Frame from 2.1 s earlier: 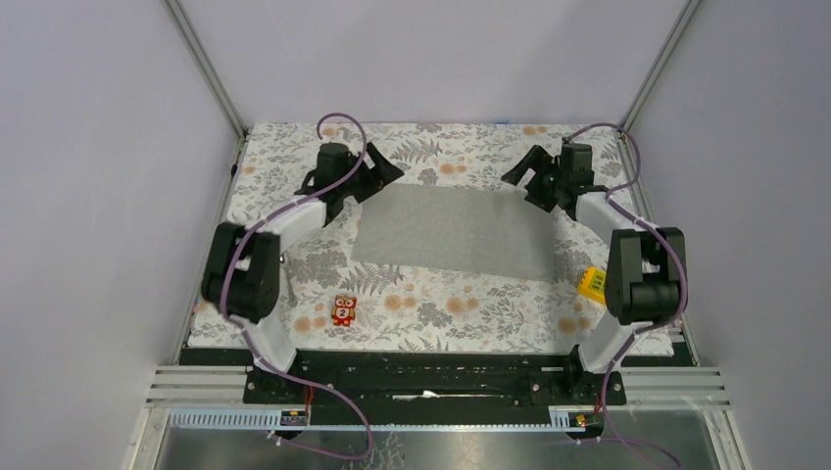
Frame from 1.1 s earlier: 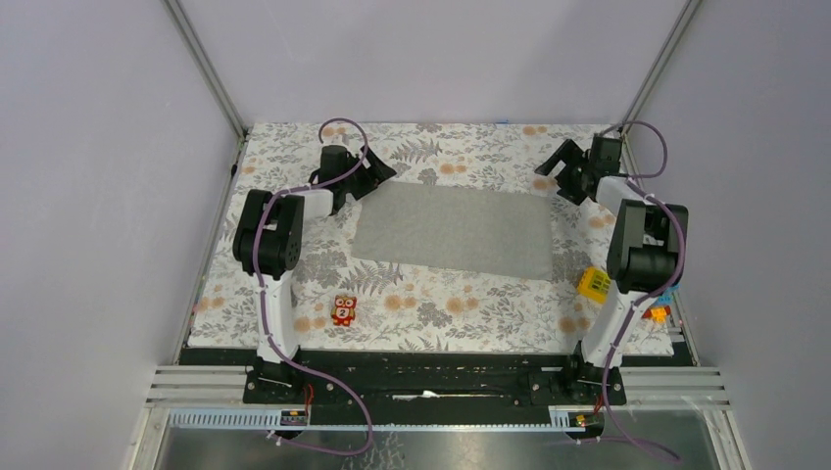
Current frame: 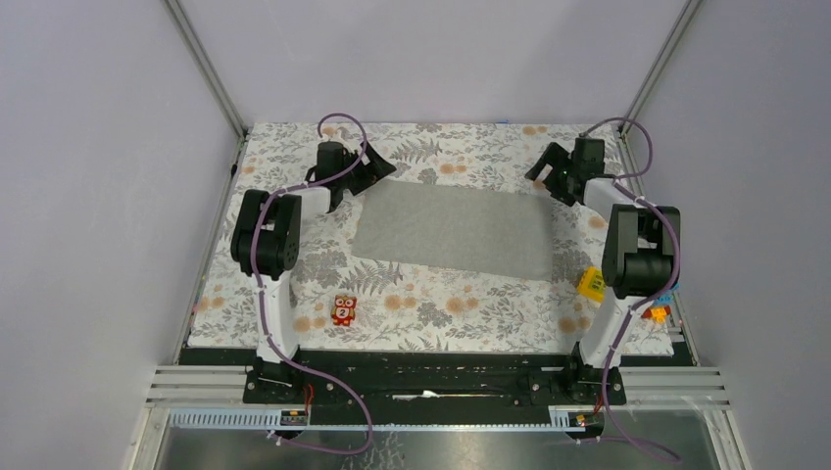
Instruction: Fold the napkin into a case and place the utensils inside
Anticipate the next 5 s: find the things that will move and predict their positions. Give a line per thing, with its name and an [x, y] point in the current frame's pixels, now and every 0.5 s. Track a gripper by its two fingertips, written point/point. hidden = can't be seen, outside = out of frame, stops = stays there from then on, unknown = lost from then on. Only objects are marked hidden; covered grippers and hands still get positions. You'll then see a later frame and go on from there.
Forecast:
robot's left gripper: [376, 181]/[395, 168] [380, 177]/[399, 164] [411, 172]/[438, 167] [438, 193]/[462, 188] [429, 196]/[452, 191] [404, 203]/[428, 196] [385, 230]/[410, 223] [400, 228]/[424, 219] stops
robot's right gripper: [525, 176]/[550, 193] [475, 180]/[495, 194] [494, 183]/[521, 196] [496, 210]/[520, 224] [508, 208]/[530, 225] [503, 237]/[526, 254] [515, 243]/[544, 257] [526, 233]/[559, 240] [526, 242]/[556, 247] [530, 243]/[551, 246] [539, 241]/[540, 241]

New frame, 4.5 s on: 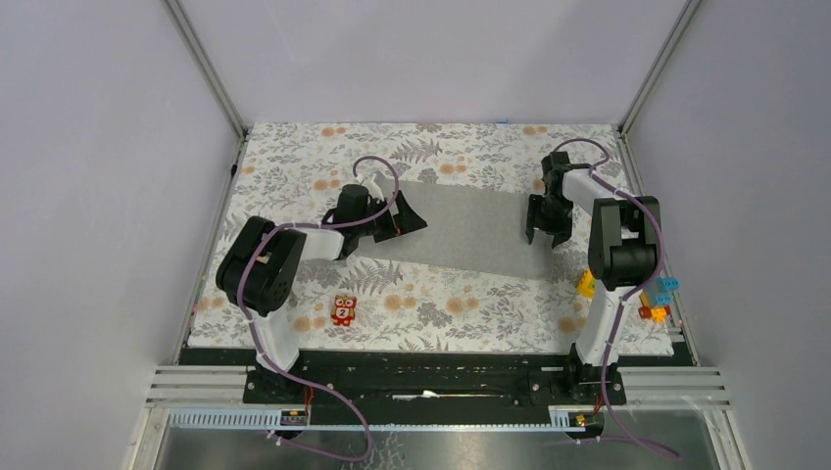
grey cloth napkin: [454, 230] [454, 229] [454, 228] [463, 229] [477, 235] [460, 237] [441, 240] [437, 241] stops
robot's left gripper: [404, 231]/[426, 223] [402, 229]/[424, 222] [400, 219]/[421, 206] [425, 239]/[445, 226] [420, 252]/[442, 240] [387, 251]/[409, 243] [366, 255]/[390, 245] [356, 260]/[382, 250] stops
robot's right gripper: [530, 243]/[551, 246] [539, 241]/[540, 241] [538, 238]/[538, 238] [556, 225]/[556, 225] [552, 223]/[552, 223] [511, 225]/[511, 225] [442, 234]/[442, 234] [411, 247]/[411, 247] [402, 237]/[402, 237] [391, 238]/[416, 236] [414, 213]/[440, 219]

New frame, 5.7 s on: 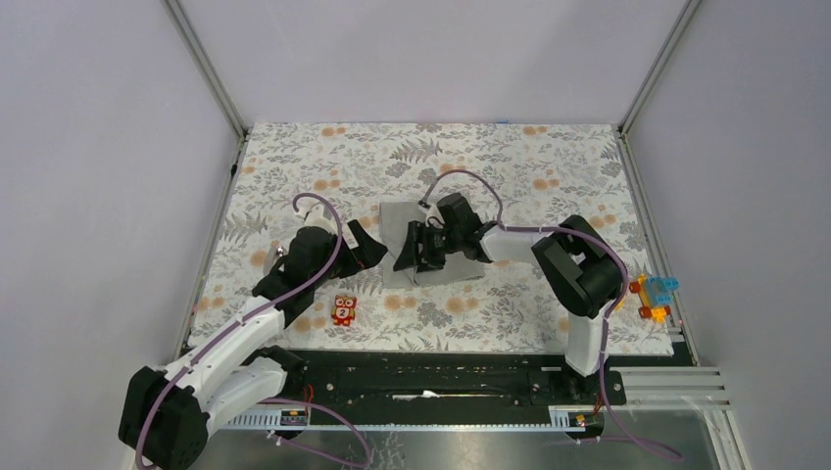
grey cloth napkin: [432, 241] [432, 241] [432, 240] [437, 234] [443, 229] stops
robot's left gripper: [357, 257]/[385, 247] [366, 259]/[394, 249] [381, 258]/[407, 248] [397, 231]/[423, 221] [394, 224]/[417, 211] [384, 230]/[408, 218] [396, 231]/[418, 218] [392, 229]/[412, 214] stops
robot's right gripper: [394, 268]/[408, 271] [418, 258]/[435, 262] [464, 268]/[474, 273] [486, 229]/[502, 234] [472, 232]/[493, 239] [444, 196]/[459, 210] [420, 173]/[430, 188] [414, 168]/[426, 183] [413, 160]/[425, 175] [435, 154]/[449, 169] [455, 178]/[470, 191]

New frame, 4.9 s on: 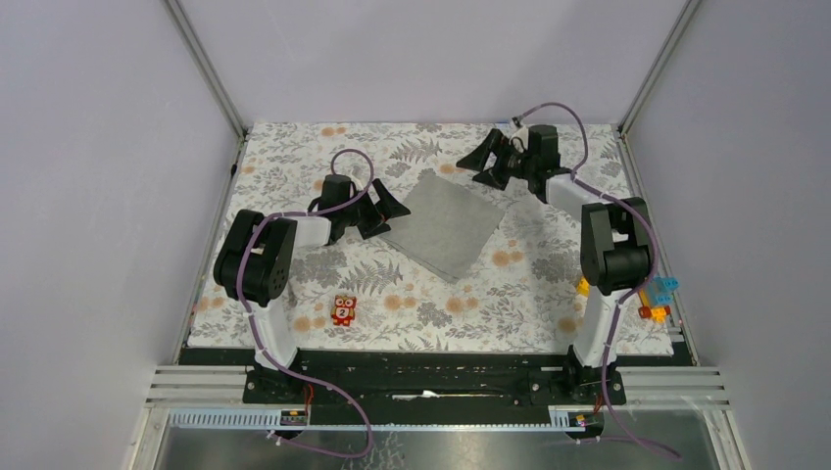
grey cloth napkin: [441, 225] [441, 225] [441, 225] [441, 225] [444, 227] [450, 233] [456, 240] stops
robot's left gripper: [389, 227]/[408, 211] [388, 227]/[407, 211] [389, 227]/[407, 211] [384, 216]/[406, 203] [380, 222]/[404, 214] [410, 264]/[422, 261] [412, 287]/[427, 282] [439, 278]/[447, 276] [429, 287]/[438, 285] [430, 280]/[439, 278] [425, 292]/[433, 290]
robot's right gripper: [457, 165]/[472, 178] [471, 188]/[481, 204] [499, 180]/[508, 199] [477, 220]/[495, 233] [473, 239]/[492, 246] [480, 255]/[503, 261] [504, 247]/[525, 262] [503, 243]/[517, 257] [503, 246]/[514, 257] [505, 250]/[510, 255] [498, 247]/[498, 247]

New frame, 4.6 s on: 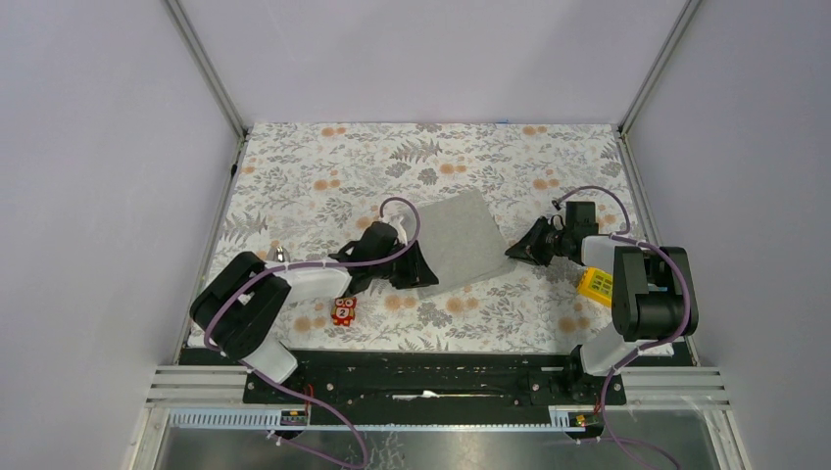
robot's left gripper: [429, 282]/[438, 280] [424, 292]/[432, 290] [399, 282]/[419, 276] [363, 275]/[388, 262] [359, 276]/[385, 263] [359, 277]/[385, 263] [388, 241]/[404, 232] [412, 221]/[417, 218] [405, 217]/[408, 215] stops
robot's right gripper: [507, 252]/[508, 253] [482, 246]/[482, 246] [419, 231]/[419, 231] [404, 226]/[404, 226] [401, 218]/[401, 218] [400, 217]/[403, 219] [415, 187]/[423, 194] [449, 184]/[452, 188] [452, 190]/[457, 195] [458, 182]/[468, 189] [471, 169]/[495, 178]

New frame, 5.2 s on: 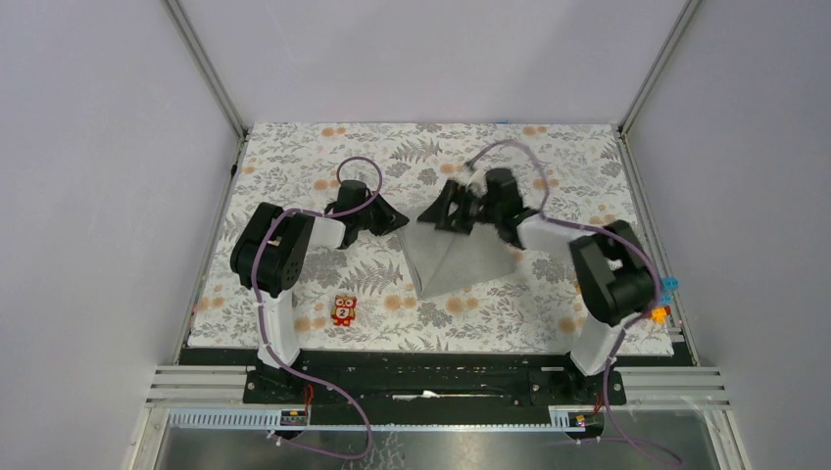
robot's left gripper: [406, 221]/[408, 219] [406, 221]/[407, 221] [406, 221]/[406, 221] [406, 221]/[406, 221] [405, 221]/[405, 221] [405, 221]/[405, 221] [404, 221]/[404, 221] [404, 222]/[404, 221] [391, 215]/[402, 199] [393, 244]/[402, 220] [400, 235]/[403, 223]
robot's right gripper: [419, 219]/[435, 226] [404, 263]/[416, 274] [399, 277]/[407, 287] [391, 296]/[412, 294] [419, 287]/[433, 280] [413, 289]/[426, 282] [411, 291]/[424, 283] [419, 283]/[419, 283] [424, 279]/[424, 279] [422, 274]/[422, 274] [424, 272]/[424, 272]

